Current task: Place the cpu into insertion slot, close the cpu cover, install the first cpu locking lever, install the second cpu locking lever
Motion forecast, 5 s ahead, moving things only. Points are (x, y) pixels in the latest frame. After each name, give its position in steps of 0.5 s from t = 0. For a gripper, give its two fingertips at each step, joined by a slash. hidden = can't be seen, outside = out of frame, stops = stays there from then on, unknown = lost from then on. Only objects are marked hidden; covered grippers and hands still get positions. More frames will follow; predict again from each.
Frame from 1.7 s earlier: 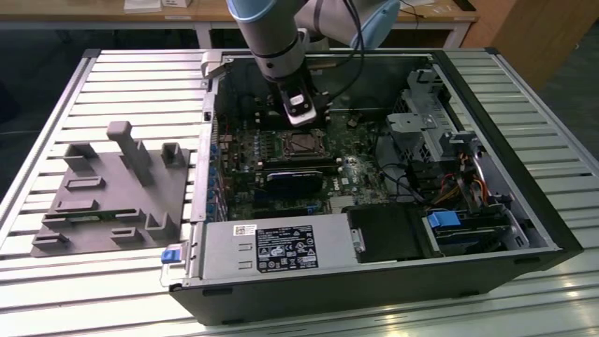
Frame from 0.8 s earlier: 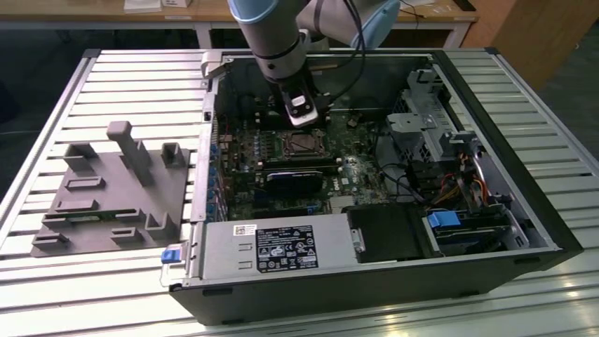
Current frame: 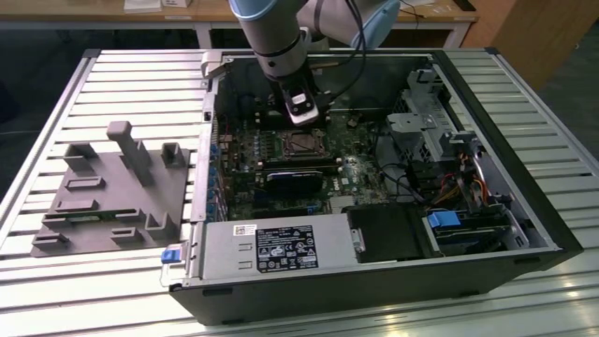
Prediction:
gripper: (309, 130)/(309, 130) (309, 127)/(309, 127) (309, 124)/(309, 124) (308, 125)/(308, 125) (307, 128)/(307, 128) (307, 132)/(307, 132) (306, 134)/(306, 134) (307, 136)/(307, 136) (308, 140)/(308, 140) stops

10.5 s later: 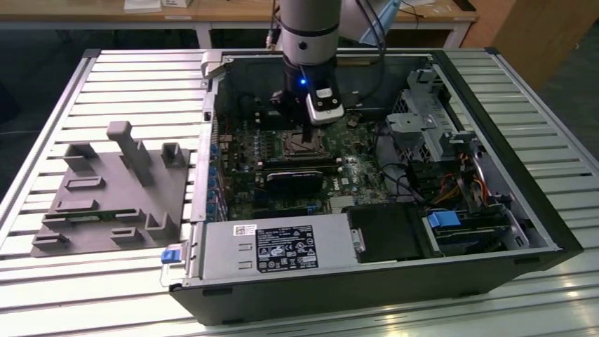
gripper: (308, 142)/(308, 142) (309, 145)/(308, 145) (309, 148)/(309, 148) (310, 150)/(309, 150) (309, 150)/(309, 150) (309, 152)/(308, 152) (305, 155)/(305, 155) (301, 156)/(301, 156) stops

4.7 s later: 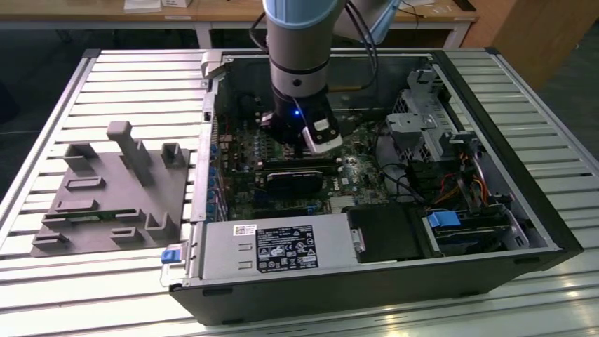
gripper: (299, 157)/(299, 157) (298, 157)/(298, 157) (297, 157)/(297, 157) (296, 158)/(296, 158) (294, 158)/(294, 158) (292, 160)/(292, 160) (288, 159)/(288, 159) (286, 160)/(286, 160) stops

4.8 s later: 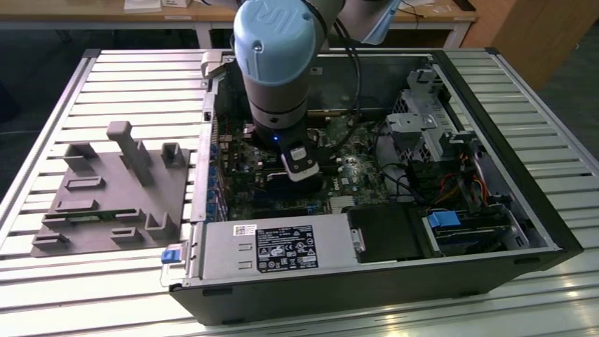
gripper: (283, 158)/(283, 158) (283, 158)/(283, 158) (283, 158)/(283, 158) (283, 158)/(282, 158) (283, 158)/(282, 158) (283, 159)/(283, 159) (283, 156)/(283, 156) (283, 151)/(283, 151) (283, 150)/(283, 150) (291, 150)/(291, 150) (299, 149)/(299, 149)

